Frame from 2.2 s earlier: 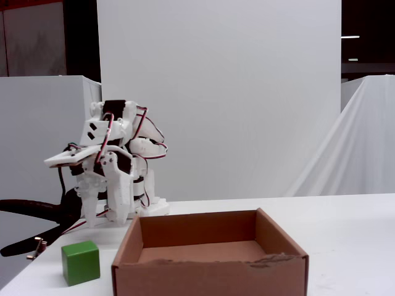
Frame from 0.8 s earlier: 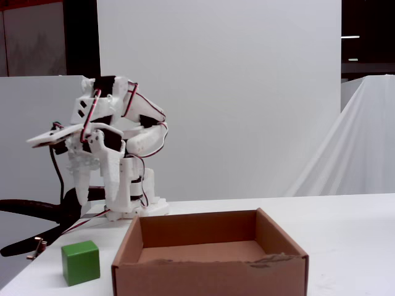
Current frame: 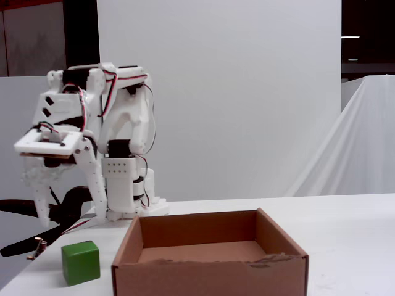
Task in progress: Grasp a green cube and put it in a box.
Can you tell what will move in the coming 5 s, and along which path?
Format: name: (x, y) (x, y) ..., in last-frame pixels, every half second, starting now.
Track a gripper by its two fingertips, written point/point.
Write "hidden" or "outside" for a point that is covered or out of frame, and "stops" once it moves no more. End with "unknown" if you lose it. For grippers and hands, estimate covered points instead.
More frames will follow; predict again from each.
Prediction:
green cube: (81, 263) (81, 263) (81, 263) (81, 263) (78, 264) (83, 240) (101, 204) (139, 197) (151, 218) (160, 227) (168, 234)
gripper: (12, 240)/(40, 242) (16, 252)/(52, 254) (10, 265)/(48, 266) (18, 286)/(58, 285) outside (30, 282)/(41, 281) (57, 223)/(67, 223) (112, 211)/(121, 211) (119, 242)/(129, 241) (125, 260)/(135, 259) (144, 255)/(154, 254)

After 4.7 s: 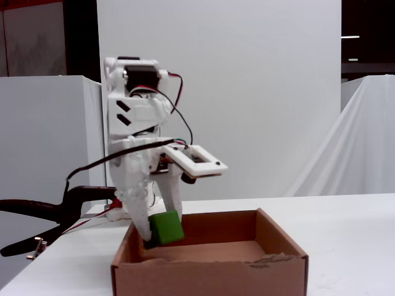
green cube: (163, 229) (172, 237) (173, 239) (174, 243) (174, 247) stops
gripper: (134, 258)/(144, 257) (145, 266)/(155, 264) (148, 269)/(157, 267) (139, 260)/(161, 256) (77, 214)/(97, 213) (80, 241)/(93, 242) (85, 243)/(94, 244) stops

